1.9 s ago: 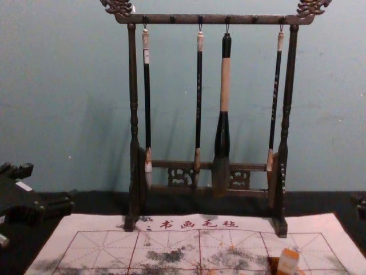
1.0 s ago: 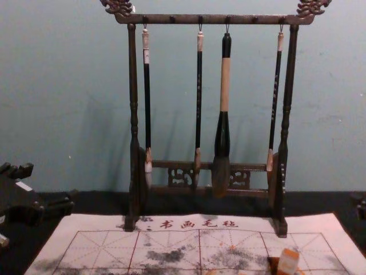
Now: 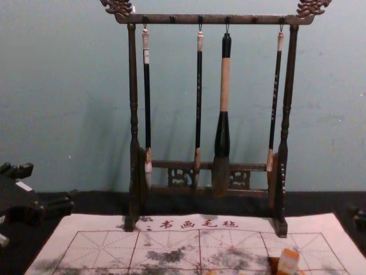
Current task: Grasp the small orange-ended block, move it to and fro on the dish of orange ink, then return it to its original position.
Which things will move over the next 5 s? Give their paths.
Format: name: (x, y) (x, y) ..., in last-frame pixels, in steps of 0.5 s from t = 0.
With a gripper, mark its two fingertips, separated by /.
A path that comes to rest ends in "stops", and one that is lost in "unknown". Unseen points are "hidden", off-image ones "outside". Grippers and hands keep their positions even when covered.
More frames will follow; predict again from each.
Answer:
small orange-ended block: (285, 271) (285, 271) (285, 271) (285, 271) (285, 271) (285, 271) (286, 271) (287, 271) (287, 269) (285, 259) (272, 224)
robot's right gripper: (351, 206)/outside (335, 254)/(364, 213) outside/(327, 230) outside/(303, 234) outside/(291, 238) outside/(291, 237) (267, 274)/(290, 238) (272, 265)/(284, 246) (280, 258)/(283, 253) (276, 244)/(279, 240) (272, 211)/(275, 207)

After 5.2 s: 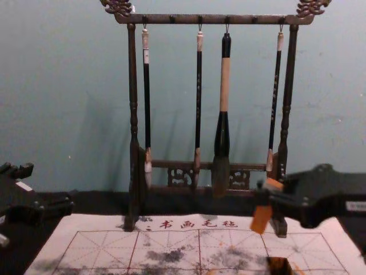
small orange-ended block: (265, 206) (217, 221) (206, 251) (204, 262) (206, 264) (212, 266) (220, 271) (211, 274) (195, 274) (197, 270) (204, 264)
robot's right gripper: (258, 192)/(261, 188) (209, 207)/(212, 202) (195, 243)/(198, 238) (192, 251)/(196, 246) (195, 254)/(198, 249) (201, 252)/(204, 247) (211, 262)/(214, 256) (202, 270)/(205, 264) (182, 273)/(185, 267) (180, 261)/(183, 256) (194, 254)/(198, 249)

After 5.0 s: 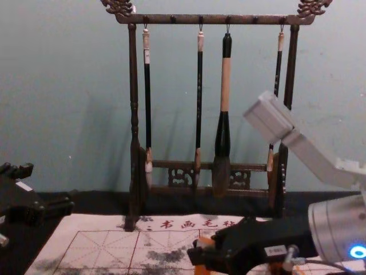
small orange-ended block: (204, 264) (219, 266) (214, 273) (196, 274) (189, 269) (206, 265) (219, 265) (221, 268) (218, 273) (202, 274) (194, 271)
robot's right gripper: (194, 254)/(198, 249) (210, 258)/(213, 253) (206, 269)/(209, 263) (185, 273)/(188, 267) (180, 263)/(183, 258) (197, 257)/(200, 252) (213, 257)/(216, 252) (214, 262)/(217, 256) (210, 274)/(213, 268) outside/(195, 270) (183, 264)/(186, 259)

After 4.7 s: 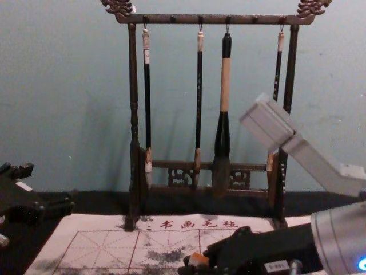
small orange-ended block: (194, 274) (194, 269) (205, 264) (212, 247) (245, 216) (274, 227) (295, 236) (287, 242) (285, 251) (282, 260) (283, 263)
robot's right gripper: (185, 271)/(188, 265) (185, 261)/(188, 255) (197, 255)/(200, 250) (205, 237)/(208, 232) (238, 203)/(241, 199) (286, 214)/(289, 211) (286, 224)/(290, 220) (279, 229)/(282, 225) (277, 239)/(280, 236) (272, 250)/(275, 246) (271, 252)/(275, 247)

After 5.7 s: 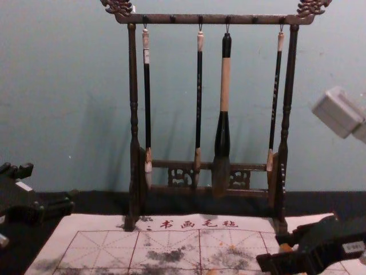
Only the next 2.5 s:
robot's right gripper: (263, 259)/(278, 241) (258, 266)/(284, 235) (265, 185)/(301, 160) (303, 215)/(346, 191) (302, 212)/(345, 188) (302, 212)/(344, 187)

